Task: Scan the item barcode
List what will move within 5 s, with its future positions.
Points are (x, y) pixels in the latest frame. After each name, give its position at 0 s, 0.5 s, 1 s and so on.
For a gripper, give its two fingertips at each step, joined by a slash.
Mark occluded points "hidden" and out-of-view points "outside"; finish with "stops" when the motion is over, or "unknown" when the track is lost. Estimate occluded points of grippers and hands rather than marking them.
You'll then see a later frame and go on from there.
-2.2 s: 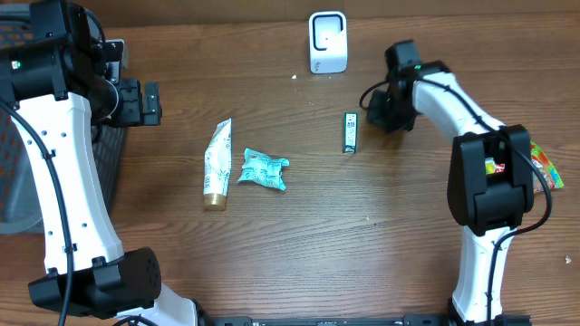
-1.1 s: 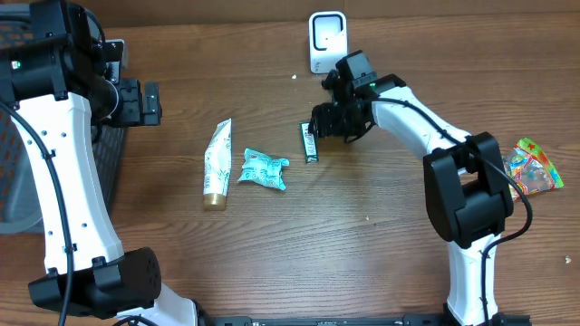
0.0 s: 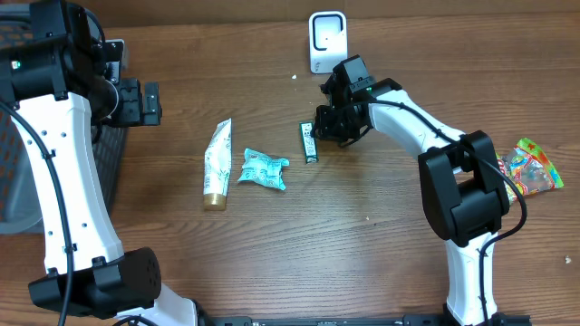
small green and white box: (309, 142) (303, 145) (303, 146) (302, 148) (300, 150) hidden hidden (313, 150) (321, 149) stops
robot's right gripper: (312, 136)/(317, 136) (309, 139)/(309, 139) (302, 145)/(318, 146) (306, 148)/(306, 148) (293, 154)/(314, 153) (299, 155)/(306, 155) (317, 152)/(328, 147) (312, 162)/(330, 148) (320, 143)/(343, 137) (345, 121)/(368, 121) (336, 122)/(363, 121)

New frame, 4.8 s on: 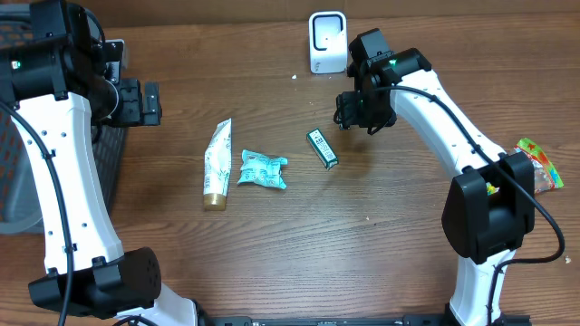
robot's left gripper: (102, 119)/(156, 113) (107, 97)/(159, 87) (171, 78)/(211, 57) (307, 124)/(307, 124) (315, 138)/(315, 138) (311, 160)/(311, 160) (313, 158)/(314, 158) (310, 154)/(310, 154) (310, 154)/(310, 154) (303, 154)/(303, 154) (296, 139)/(296, 139)
robot's right gripper: (341, 123)/(367, 122) (344, 122)/(372, 124) (354, 120)/(378, 121) (359, 121)/(367, 122) (357, 124)/(362, 124) (341, 136)/(342, 136) (334, 143)/(334, 143) (329, 148)/(329, 148) (325, 145)/(325, 145) (313, 145)/(313, 145) (339, 128)/(339, 128)

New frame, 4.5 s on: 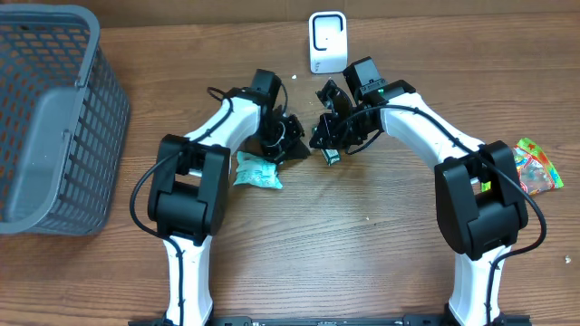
small green and white box: (328, 145) (329, 144) (330, 144) (330, 144) (326, 145) (315, 146) (308, 142) (316, 150) stops
robot's left gripper: (303, 154)/(303, 154) (296, 139)/(296, 139) (317, 137)/(317, 136) (317, 137)/(317, 136) (317, 137)/(317, 137) (316, 135)/(316, 135) (314, 131)/(314, 131) (317, 137)/(317, 137) (302, 137)/(302, 137) (276, 136)/(276, 136) (277, 136)/(277, 136)
robot's right gripper: (313, 145)/(313, 145) (339, 128)/(339, 128) (339, 131)/(339, 131) (340, 137)/(340, 137) (336, 143)/(336, 143) (319, 152)/(319, 152) (314, 146)/(314, 146) (307, 120)/(307, 120) (321, 119)/(328, 119) (334, 126)/(350, 125) (323, 129)/(347, 136)

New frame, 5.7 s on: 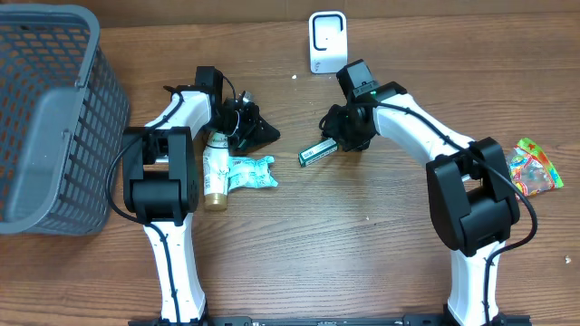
small green and white box: (318, 151) (317, 153) (314, 162) (310, 174) (312, 172) (319, 166) (319, 164) hidden hidden (330, 157) (330, 157)
robot's left gripper: (277, 136)/(277, 136) (277, 136)/(277, 136) (277, 136)/(277, 136) (277, 136)/(277, 136) (277, 136)/(277, 136) (277, 136)/(277, 136) (277, 136)/(277, 136) (277, 136)/(277, 135) (277, 136)/(277, 136) (279, 135)/(279, 135) (302, 137)/(302, 137)
robot's right gripper: (324, 135)/(341, 142) (325, 140)/(341, 147) (323, 159)/(335, 162) (321, 173)/(342, 170) (309, 188)/(328, 182) (315, 178)/(326, 175) (324, 156)/(332, 153) (327, 126)/(335, 122) (328, 141)/(337, 137) (322, 156)/(338, 151) (358, 136)/(370, 138)

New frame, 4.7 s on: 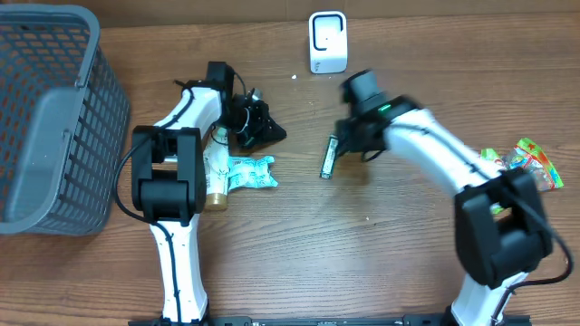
robot's left gripper: (284, 136)/(284, 136) (305, 138)/(305, 138) (315, 140)/(315, 140) (315, 145)/(315, 145) (324, 137)/(324, 137) (321, 140)/(322, 140) (326, 144)/(327, 144) (325, 150)/(325, 150) (326, 150)/(326, 150) (330, 149)/(330, 149) (325, 153)/(325, 153)
robot's right gripper: (343, 141)/(361, 140) (348, 149)/(357, 151) (344, 156)/(353, 159) stops

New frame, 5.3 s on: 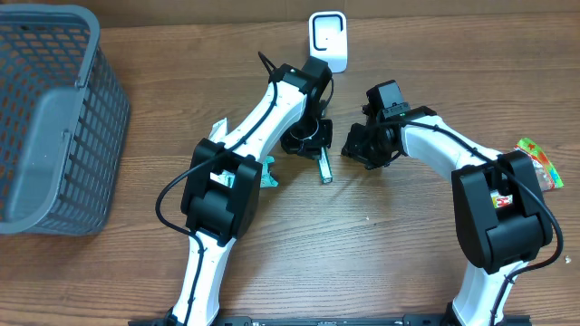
small green and white box: (324, 163) (317, 168) (316, 165) (316, 165) (316, 165) (316, 165) (310, 164) (303, 165) stops
robot's left gripper: (315, 156)/(315, 156) (309, 161)/(309, 161) (301, 143)/(301, 143) (300, 142)/(301, 142) (304, 158)/(304, 158) (305, 162)/(305, 162) (304, 159)/(304, 159) (299, 155)/(299, 155) (286, 149)/(286, 149) (277, 144)/(277, 144) (284, 148)/(284, 148)
robot's right gripper: (343, 153)/(352, 157) (343, 153)/(352, 157) (331, 149)/(345, 153) (319, 156)/(331, 158) (324, 155)/(332, 156) (323, 157)/(330, 158) (319, 160)/(324, 161) (303, 168)/(308, 168) (307, 165)/(311, 165) (320, 158)/(323, 160) (313, 149)/(317, 151)

